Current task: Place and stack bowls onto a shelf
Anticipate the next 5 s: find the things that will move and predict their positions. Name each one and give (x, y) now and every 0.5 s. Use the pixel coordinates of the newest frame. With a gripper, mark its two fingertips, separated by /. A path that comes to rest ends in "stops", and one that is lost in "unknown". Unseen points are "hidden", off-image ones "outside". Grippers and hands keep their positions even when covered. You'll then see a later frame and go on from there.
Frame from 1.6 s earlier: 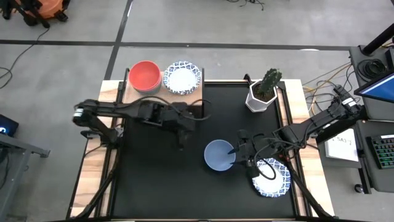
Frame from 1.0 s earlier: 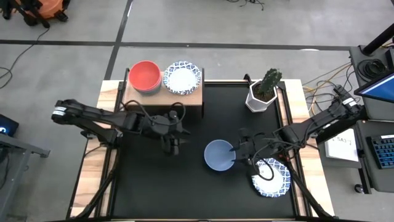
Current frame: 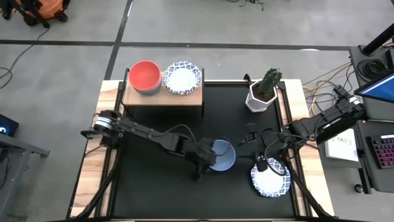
blue bowl: (220, 155) (220, 155) (220, 154) (221, 153) (221, 153) (213, 145) (192, 123) (155, 82) (142, 69) (144, 72) (145, 74)
left gripper: (217, 154)/(210, 163) (217, 156)/(208, 165) (216, 157)/(208, 165) (213, 157)/(209, 163) (212, 157)/(209, 161) (204, 150)/(201, 153) (184, 130)/(182, 133) (152, 92)/(151, 95) (141, 80)/(140, 83) (143, 82)/(143, 86) (144, 82)/(143, 88)

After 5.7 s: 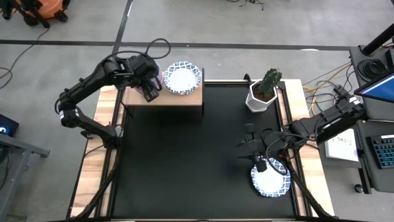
left gripper: (145, 78)/(143, 90) (152, 69)/(148, 79) (162, 69)/(159, 78) (164, 75)/(161, 83) (160, 73)/(158, 84) (155, 72)/(155, 85) (150, 70)/(152, 86) (160, 88)/(162, 99) (170, 106)/(172, 113) (174, 114)/(176, 119) (175, 115)/(177, 120)
right gripper: (236, 146)/(238, 157) (236, 146)/(237, 157) (236, 146)/(237, 157) (237, 146)/(238, 157) (237, 146)/(237, 157) (236, 147)/(237, 157) (236, 147)/(236, 157) (238, 152)/(241, 161) (241, 156)/(246, 165) (248, 171)/(257, 176) (252, 180)/(257, 181)

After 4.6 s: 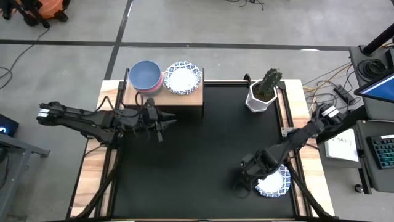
blue-and-white patterned paper bowl: (271, 178) (269, 178) (241, 163) (214, 134) (195, 87) (186, 66) (183, 72) (181, 76) (181, 76) (184, 76) (185, 76)
left gripper: (175, 115)/(177, 120) (175, 115)/(177, 120) (175, 113)/(177, 119) (171, 111)/(173, 117) (165, 109)/(167, 115) stops
right gripper: (250, 175)/(259, 178) (252, 181)/(256, 181) (237, 171)/(239, 170) (219, 148)/(221, 145) (199, 105)/(201, 103) (186, 83)/(188, 81) (182, 83)/(182, 84) (178, 83)/(177, 87) (177, 82)/(175, 85) (178, 83)/(174, 89) (177, 83)/(174, 88)

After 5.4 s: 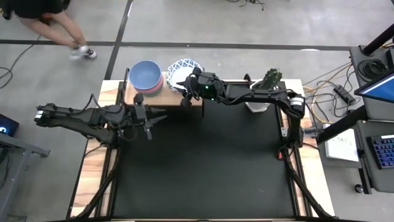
left gripper: (166, 110)/(167, 117) (154, 112)/(155, 118) (146, 113)/(146, 118) (147, 116)/(148, 121) (151, 119)/(152, 124) (154, 121)/(155, 126) stops
right gripper: (175, 83)/(174, 88) (194, 106)/(194, 111) (226, 115)/(227, 120) (239, 118)/(240, 122) (246, 119)/(247, 123) (251, 118)/(251, 122) stops

